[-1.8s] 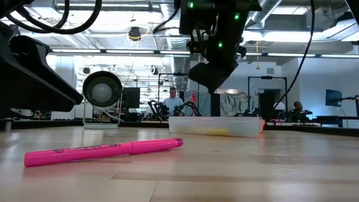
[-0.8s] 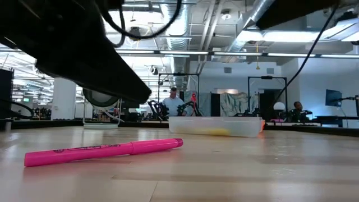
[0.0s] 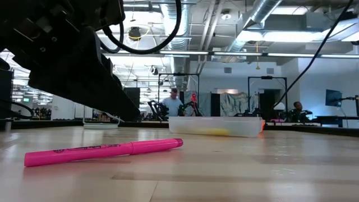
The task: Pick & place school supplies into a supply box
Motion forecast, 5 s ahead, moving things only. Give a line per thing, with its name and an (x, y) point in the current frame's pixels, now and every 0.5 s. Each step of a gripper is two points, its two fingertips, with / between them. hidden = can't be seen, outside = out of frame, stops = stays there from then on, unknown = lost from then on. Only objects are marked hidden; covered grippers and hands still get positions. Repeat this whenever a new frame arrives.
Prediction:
pink highlighter: (104, 152) (104, 152) (122, 148) (137, 139) (152, 130) (182, 108) (205, 95) (200, 109) (195, 122) (194, 128) (194, 128)
robot's left gripper: (138, 115)/(137, 116) (135, 140)/(132, 147) (126, 160)/(124, 172) (117, 173)/(116, 176) (148, 147)/(148, 149) (191, 99)/(192, 100) (204, 92)/(204, 93) (211, 101)/(211, 101) (203, 110)/(203, 113) (198, 100)/(198, 105) (175, 82)/(173, 85)
robot's right gripper: outside outside outside outside outside outside (301, 32)/(298, 31) (308, 50)/(304, 44) (286, 48)/(285, 41) (253, 60)/(257, 54) (235, 75)/(239, 70)

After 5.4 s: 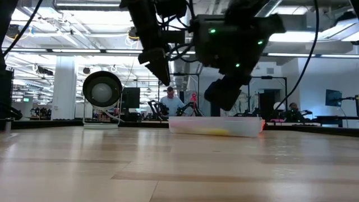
pink highlighter: (194, 128) (194, 128) (194, 128) (194, 128) (194, 128) (193, 128) (193, 128) (191, 128) (190, 128) (189, 129) (183, 130)
translucent supply box with orange lid: (217, 126) (217, 126) (217, 126) (217, 126) (217, 126) (217, 126) (217, 126) (217, 126) (218, 126) (222, 126) (229, 127)
robot's left gripper: (169, 82)/(168, 85) (165, 81)/(163, 84) (164, 86)/(161, 87) (166, 98)/(164, 97) (180, 91)/(176, 90) (179, 95)/(177, 94) (166, 111)/(165, 110) (165, 117)/(163, 117) (167, 122)/(165, 123) (167, 129)/(163, 129) (161, 135)/(157, 134)
robot's right gripper: (224, 99)/(227, 94) (210, 77)/(213, 74) (230, 85)/(230, 83) (236, 101)/(236, 99) (235, 105)/(237, 104) (236, 114)/(238, 112) (234, 124)/(235, 123) (230, 123)/(231, 121) (226, 120)/(227, 119) (222, 118)/(223, 117) (227, 122)/(227, 121)

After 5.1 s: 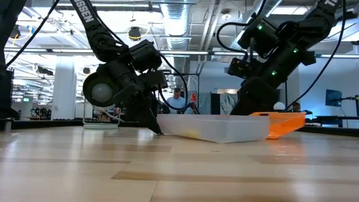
translucent supply box with orange lid: (230, 127) (237, 128) (244, 128) (251, 129) (251, 129) (251, 129) (251, 129) (251, 129) (250, 128) (240, 126) (236, 118)
robot's left gripper: (160, 136)/(156, 135) (159, 137)/(156, 137) (153, 142)/(150, 143) (146, 143)/(142, 143) (141, 141)/(135, 143) (148, 139)/(143, 141) (150, 139)/(145, 141) (151, 138)/(146, 140) stops
robot's right gripper: (228, 122)/(227, 122) (233, 122)/(232, 121) (230, 112)/(228, 112) (281, 98)/(278, 97) (324, 110)/(319, 107) (341, 130)/(336, 126) (330, 145)/(326, 140) (314, 143)/(310, 140) (304, 140)/(300, 137) (295, 130)/(292, 126) (289, 115)/(286, 112)

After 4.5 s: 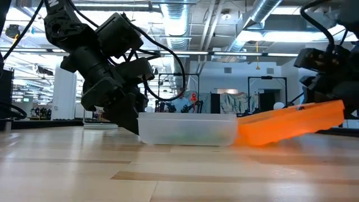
translucent supply box with orange lid: (240, 126) (236, 118) (221, 106) (205, 101) (197, 106) (191, 112) (184, 118) (189, 120) (200, 120) (209, 120) (209, 120)
robot's left gripper: (153, 137)/(148, 138) (153, 137)/(148, 138) (153, 136)/(148, 138) (153, 136)/(149, 137) (143, 142)/(141, 145) (137, 142)/(134, 144) (144, 134)/(142, 136) (150, 128)/(148, 129) (159, 118)/(158, 117) (145, 133)/(144, 135) (157, 51)/(155, 50)
robot's right gripper: (295, 130)/(292, 126) (289, 115)/(286, 112) (260, 90)/(258, 87) (224, 73)/(223, 73) (206, 92)/(206, 91) (187, 90)/(187, 89) (183, 103)/(184, 103) (185, 88)/(185, 88) (204, 65)/(203, 66) (237, 33)/(235, 35) (257, 12)/(255, 14)

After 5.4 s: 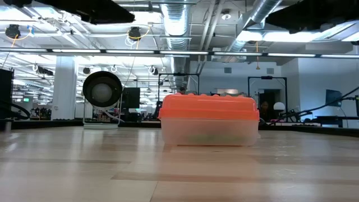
robot's left gripper: (133, 21)/(135, 20) (129, 26)/(126, 22) (110, 35)/(107, 32) (92, 27)/(88, 25) (89, 19)/(82, 16) (96, 42)/(91, 40) (96, 43)/(91, 41) (96, 48)/(92, 46) stops
robot's right gripper: (267, 18)/(265, 20) (273, 19)/(269, 22) (275, 34)/(273, 37) (285, 36)/(281, 38) (281, 46)/(277, 48) (279, 49)/(275, 51) stops

